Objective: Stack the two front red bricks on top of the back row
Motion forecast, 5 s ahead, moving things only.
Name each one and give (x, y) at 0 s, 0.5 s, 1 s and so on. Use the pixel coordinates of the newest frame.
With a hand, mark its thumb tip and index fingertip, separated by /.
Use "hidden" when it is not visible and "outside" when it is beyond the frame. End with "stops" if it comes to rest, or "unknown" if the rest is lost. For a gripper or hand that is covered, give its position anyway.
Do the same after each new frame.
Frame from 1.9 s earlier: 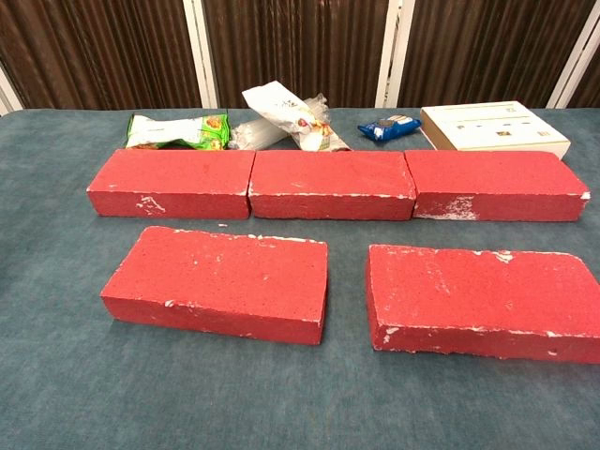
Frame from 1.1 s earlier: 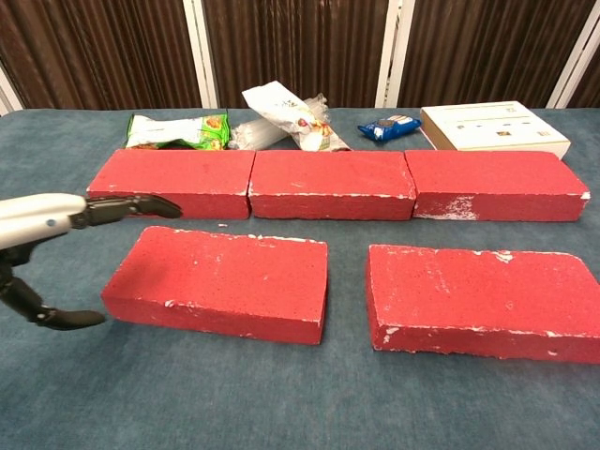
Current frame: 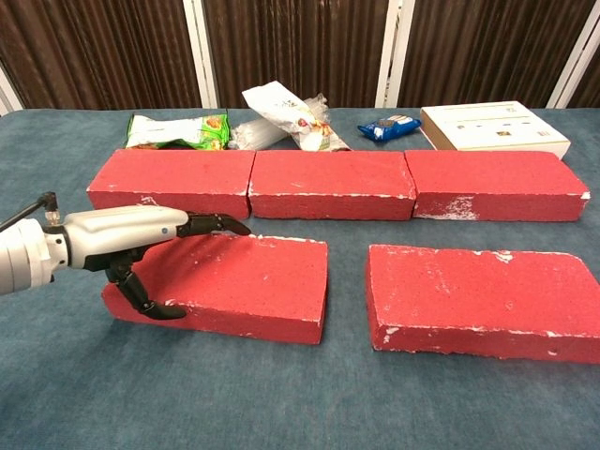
red brick: (219, 283) (217, 280) (222, 197) (239, 135) (254, 148) (251, 154) (247, 158) stops
left robot hand: (185, 313)/(249, 233) (184, 311)/(246, 228) (191, 232)/(239, 145) (217, 160)/(246, 83) (234, 170)/(268, 104) (229, 174)/(266, 112) (224, 178)/(263, 118) (223, 175)/(264, 112) (136, 201)/(185, 122) (22, 243)/(74, 151) (1, 256)/(36, 158)
right robot hand: outside outside outside outside outside outside outside outside (598, 319)/(544, 211) (538, 343)/(476, 230) (487, 345)/(434, 238)

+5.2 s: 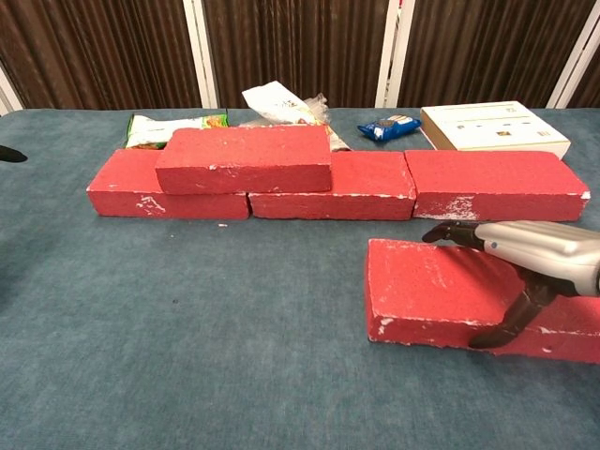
red brick: (489, 298) (487, 269) (472, 186) (453, 125) (439, 140) (429, 152) (427, 152) (424, 152) (418, 154) stops
left robot hand: (0, 258)/(26, 158) (0, 259)/(14, 159) outside outside outside outside outside outside outside outside outside
right robot hand: (471, 343)/(424, 239) (463, 309)/(423, 215) (451, 220)/(412, 139) (437, 153)/(397, 88) (425, 166)/(388, 106) (417, 176)/(380, 119) (413, 177)/(377, 117) (410, 177)/(374, 114) (405, 178)/(368, 115) (405, 176)/(368, 113) (488, 127)/(466, 49)

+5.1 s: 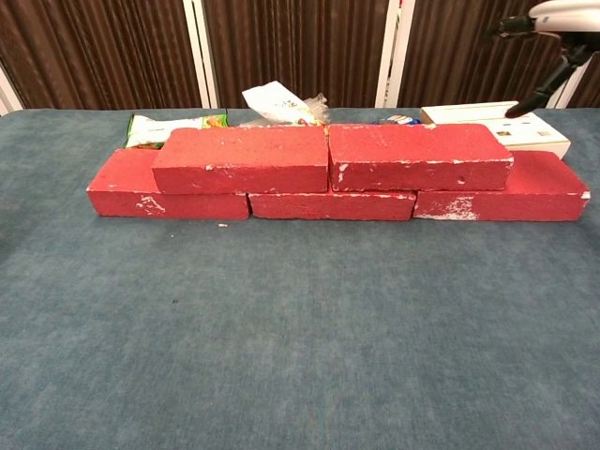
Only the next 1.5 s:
right robot hand: (507, 115)/(489, 34) (521, 146)/(501, 73) (505, 160)/(481, 91) (498, 161)/(476, 92)

